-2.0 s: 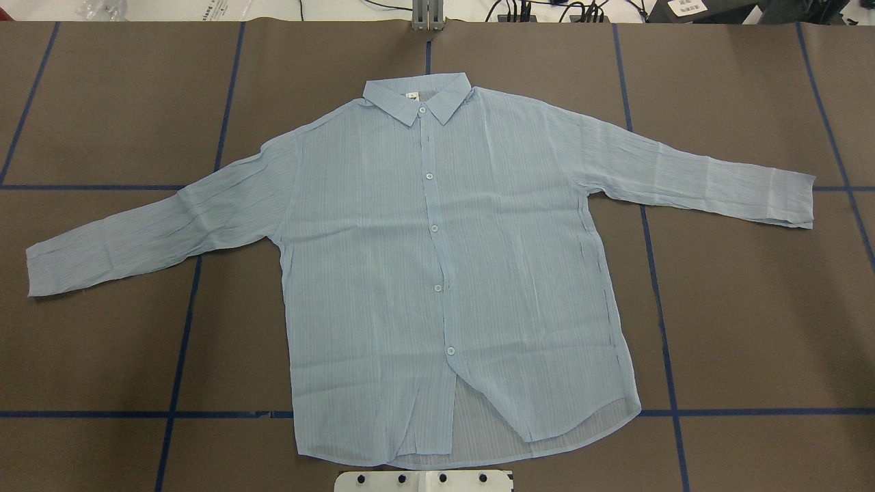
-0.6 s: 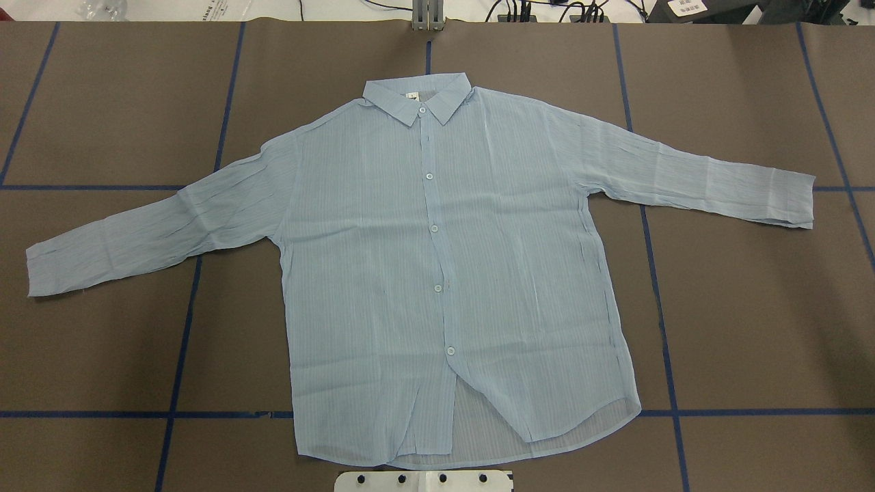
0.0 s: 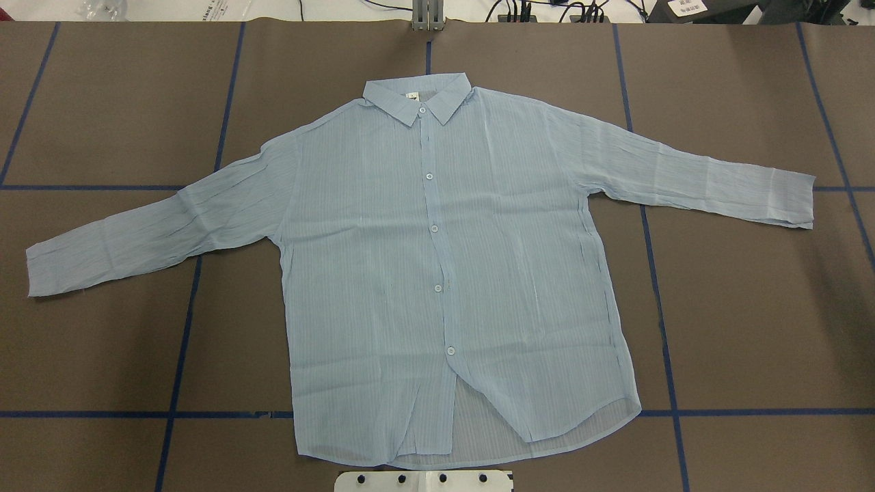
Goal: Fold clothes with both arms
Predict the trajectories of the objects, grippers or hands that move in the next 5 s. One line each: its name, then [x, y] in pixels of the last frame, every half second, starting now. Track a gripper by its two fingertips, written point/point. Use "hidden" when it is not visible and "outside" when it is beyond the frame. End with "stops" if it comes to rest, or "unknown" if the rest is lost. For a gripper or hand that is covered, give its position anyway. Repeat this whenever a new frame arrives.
light blue button-up shirt: [435, 261] [435, 261] [435, 261] [435, 261] [435, 261] [435, 261] [435, 260] [433, 260] [425, 262] [418, 264] [413, 268]
robot's right gripper: outside [807, 162]/[844, 145] [803, 174]/[839, 157] [808, 184]/[841, 169] [801, 189]/[829, 176] [800, 189]/[821, 179] [807, 179]/[807, 178] [790, 136]/[790, 136] [713, 99]/[713, 99] [563, 88]/[563, 88] [443, 75]/[443, 76]

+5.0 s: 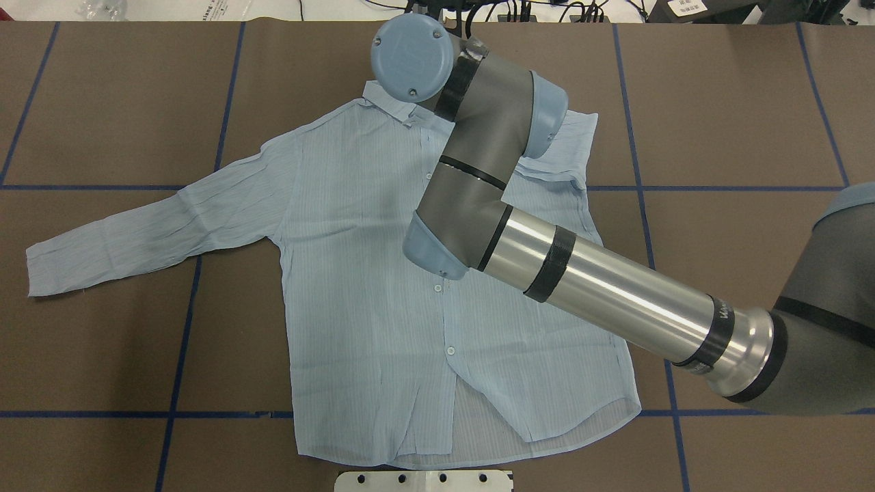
robot's left gripper: outside outside outside outside outside outside outside outside/[23, 234] [11, 250]/[50, 266] [17, 269]/[52, 283] [27, 278]/[54, 289]
robot's right gripper: [439, 77]/[439, 78] [387, 114]/[387, 114] [356, 123]/[356, 123] [310, 103]/[339, 106] [331, 73]/[387, 83] [477, 45]/[535, 47] [688, 37]/[745, 26] [763, 58]/[818, 44] [766, 60]/[822, 47] stops

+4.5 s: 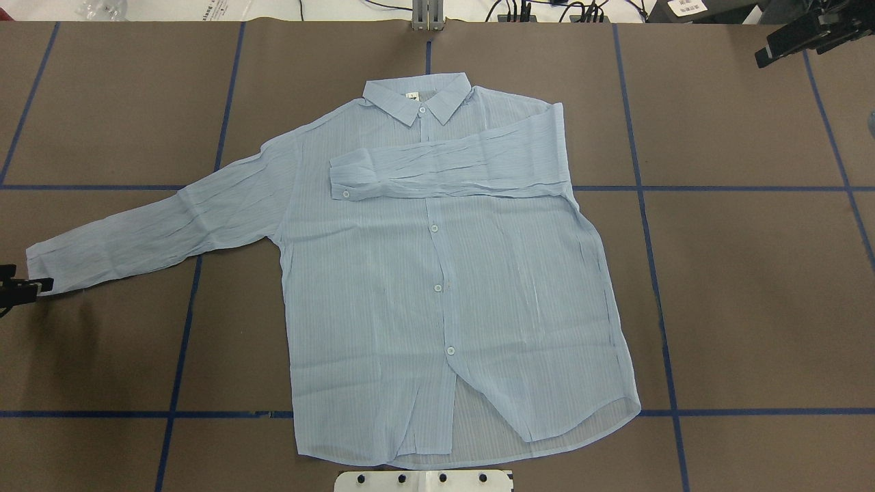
light blue button-up shirt: [409, 271] [409, 271] [409, 271] [409, 271] [409, 271] [410, 271] [416, 271] [429, 273] [440, 275] stops
robot's left gripper: [17, 269]/[52, 283] [27, 278]/[54, 289] [29, 287]/[53, 297] [29, 293]/[46, 301] [39, 296]/[40, 297] [52, 286]/[52, 286] [117, 230]/[117, 230] [230, 168]/[230, 168] [360, 139]/[360, 139] [427, 138]/[427, 138] [465, 152]/[466, 152]

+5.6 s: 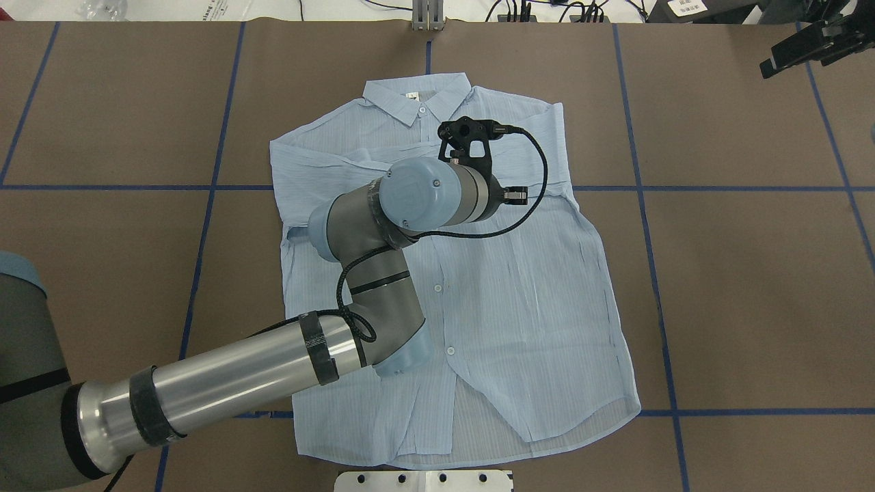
robot's left gripper: [505, 196]/[505, 196] [507, 210]/[520, 211] [480, 208]/[529, 214] [412, 212]/[465, 225] [334, 247]/[388, 262] [291, 335]/[345, 342] [285, 422]/[335, 423] [285, 447]/[318, 444] [286, 450]/[315, 446] [292, 452]/[320, 448] [299, 452]/[325, 448]
robot's right gripper: [772, 71]/[827, 59] [772, 71]/[827, 59] [744, 75]/[799, 66] [660, 118]/[713, 117] [634, 223]/[689, 223] [628, 306]/[681, 306] [621, 328]/[675, 328] stops

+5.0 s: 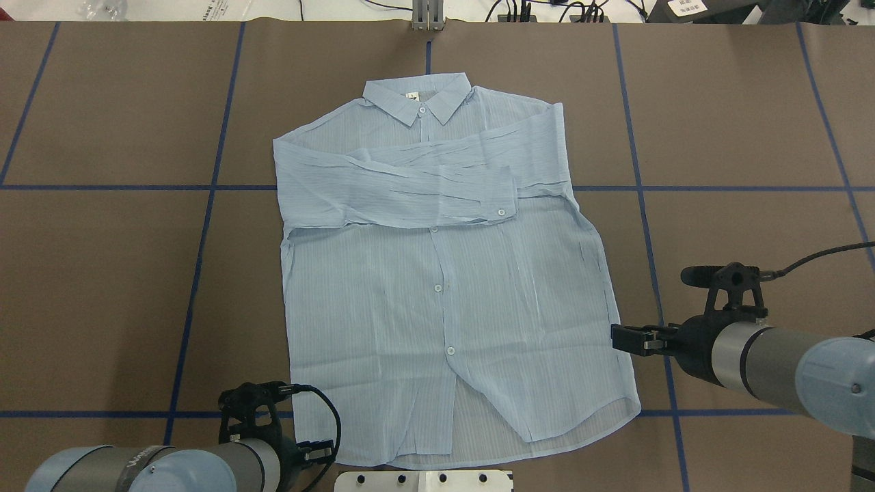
light blue button-up shirt: [446, 276] [446, 276] [446, 276] [446, 276] [446, 276] [446, 276] [446, 276] [446, 276] [447, 279] [449, 283] [451, 295]
robot's left gripper: [299, 452]/[325, 447] [297, 449]/[322, 445] [305, 447]/[314, 445] [312, 445]/[312, 445] [314, 445]/[314, 445] [314, 441]/[315, 441] [316, 441]/[316, 441] [317, 441]/[317, 441] [317, 441]/[318, 441] [324, 438]/[324, 438] [296, 458]/[296, 458]
robot's right gripper: [618, 333]/[671, 332] [617, 333]/[671, 332] [617, 333]/[671, 332] [623, 340]/[677, 343] [633, 371]/[683, 377] [634, 385]/[666, 389] [619, 391]/[646, 394] [619, 397]/[642, 399] [633, 403]/[633, 403] [637, 406]/[637, 406] [658, 420]/[658, 420]

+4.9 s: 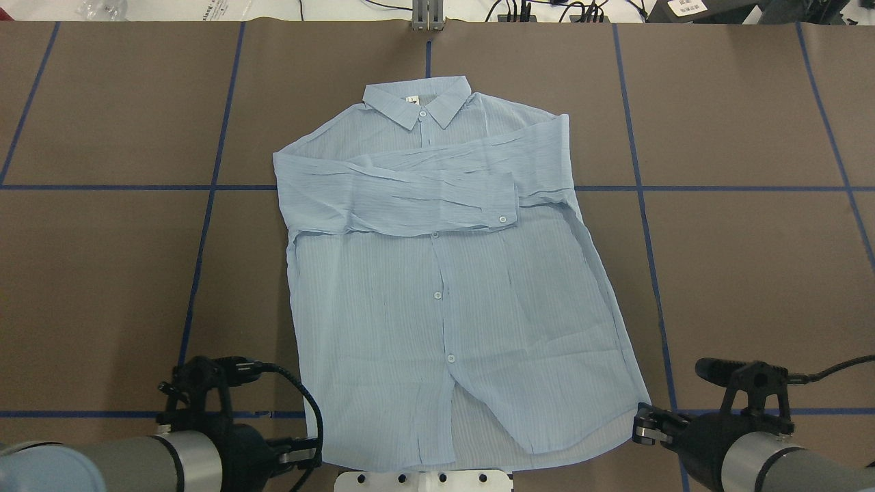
light blue button-up shirt: [451, 286] [448, 318] [435, 276] [435, 242] [431, 227] [429, 223] [429, 215] stops
robot's left gripper: [307, 453]/[307, 453] [270, 431]/[270, 431] [302, 314]/[303, 314] [307, 217]/[307, 217] [303, 163]/[303, 163] [288, 154]/[288, 154] [273, 138]/[273, 138] [259, 144]/[291, 149] [250, 197]/[295, 202] [272, 263]/[315, 265] [291, 278]/[315, 279]
robot's right gripper: [651, 417]/[651, 417] [669, 410]/[669, 410] [600, 304]/[601, 304] [570, 182]/[570, 182] [564, 129]/[564, 130] [569, 135]/[569, 135] [575, 132]/[577, 132] [560, 124]/[588, 125] [552, 120]/[602, 122] stops

